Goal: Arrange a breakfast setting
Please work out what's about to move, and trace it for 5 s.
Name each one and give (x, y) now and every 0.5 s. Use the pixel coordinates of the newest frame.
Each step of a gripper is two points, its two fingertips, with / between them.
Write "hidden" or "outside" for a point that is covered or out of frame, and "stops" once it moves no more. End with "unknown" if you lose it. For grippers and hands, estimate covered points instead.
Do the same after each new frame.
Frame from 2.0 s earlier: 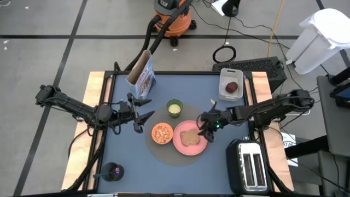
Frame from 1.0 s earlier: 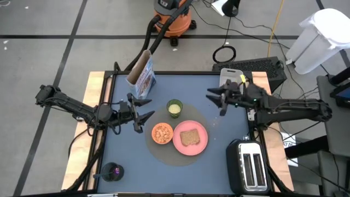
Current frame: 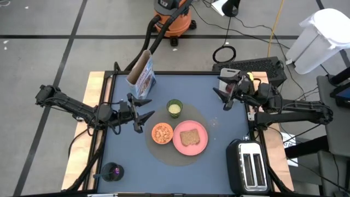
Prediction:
robot's right gripper: (214, 88)/(218, 77) (218, 75)/(225, 66) (226, 70)/(234, 65) (225, 69)/(233, 64) (225, 72)/(235, 66) (228, 81)/(237, 74) (229, 86)/(239, 80) (228, 87)/(237, 81) (228, 86)/(239, 81) (229, 84)/(240, 85) (225, 84)/(236, 88)

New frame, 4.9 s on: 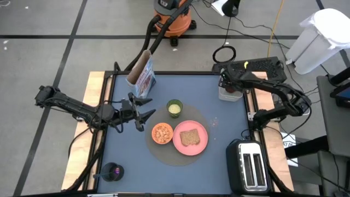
dark red apple: (231, 88) (232, 88) (232, 89) (232, 89) (231, 86) (228, 83) (224, 83) (219, 87) (215, 95) (212, 99) (207, 103)
robot's left gripper: (153, 100)/(156, 110) (153, 100)/(156, 110) (153, 100)/(156, 110) (153, 100)/(156, 110) (153, 100)/(156, 110) (153, 100)/(156, 110) (153, 100)/(156, 110) (153, 100)/(156, 110) (157, 99)/(161, 108) (161, 100)/(164, 109) (171, 101)/(175, 111)
robot's right gripper: (227, 85)/(237, 88) (227, 86)/(237, 91) (227, 86)/(236, 91) (228, 86)/(235, 90) (228, 84)/(235, 88) (227, 80)/(234, 84) (219, 82)/(225, 85) (214, 88)/(218, 90) (213, 94)/(215, 98) (212, 98)/(213, 103) (207, 103)/(209, 108)

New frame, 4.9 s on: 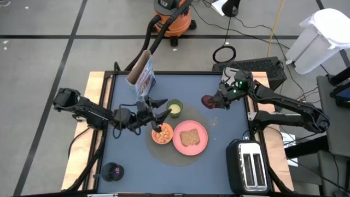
dark red apple: (208, 102) (204, 108) stops
robot's left gripper: (168, 100)/(172, 110) (185, 103)/(191, 119) (192, 102)/(199, 117) (195, 105)/(200, 120) (197, 105)/(200, 121) (196, 103)/(200, 118) (196, 103)/(200, 118) (197, 105)/(199, 116) stops
robot's right gripper: (208, 101)/(209, 106) (202, 107)/(205, 113) (200, 108)/(203, 115) stops

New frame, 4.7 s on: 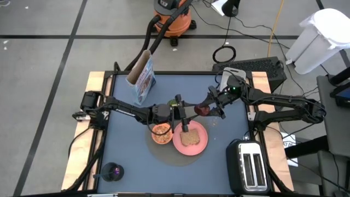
robot's right gripper: (200, 106)/(203, 115) (200, 106)/(203, 115) (200, 106)/(203, 114) (200, 106)/(203, 114) (199, 105)/(202, 113) (202, 107)/(202, 112) (203, 103)/(202, 104) (205, 103)/(204, 102) (206, 99)/(205, 97) (207, 101)/(204, 95) (212, 108)/(205, 99)

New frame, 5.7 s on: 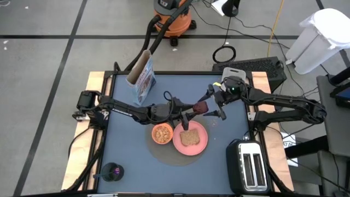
robot's left gripper: (194, 106)/(198, 112) (194, 106)/(198, 112) (194, 106)/(198, 112) (193, 104)/(197, 109) (194, 105)/(199, 114) (184, 108)/(189, 118) (172, 105)/(176, 117) stops
robot's right gripper: (203, 114)/(198, 102) (202, 113)/(199, 104) (202, 113)/(199, 104) (202, 112)/(199, 103) (202, 112)/(199, 103) (202, 112)/(200, 104) (202, 103)/(203, 95) (197, 107)/(200, 101) (198, 112)/(201, 107) (200, 108)/(204, 101) (196, 111)/(199, 104)

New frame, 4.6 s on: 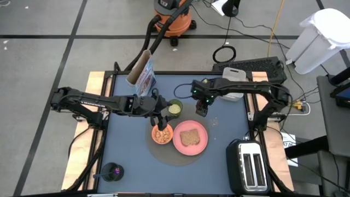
robot's left gripper: (172, 104)/(176, 116) (172, 104)/(176, 116) (172, 104)/(176, 116) (172, 104)/(176, 116) (172, 104)/(176, 116) (172, 104)/(176, 116) (172, 105)/(176, 116) (172, 105)/(176, 116) (172, 105)/(176, 116) (172, 105)/(176, 116) (170, 123)/(174, 129)
robot's right gripper: (200, 109)/(203, 102) (196, 112)/(199, 104) (195, 114)/(198, 106) (196, 115)/(199, 107) (195, 115)/(198, 107) (196, 116)/(198, 107) (195, 117)/(199, 106) (195, 116)/(199, 105) (196, 115)/(200, 104) (196, 111)/(200, 100) (197, 107)/(201, 95)

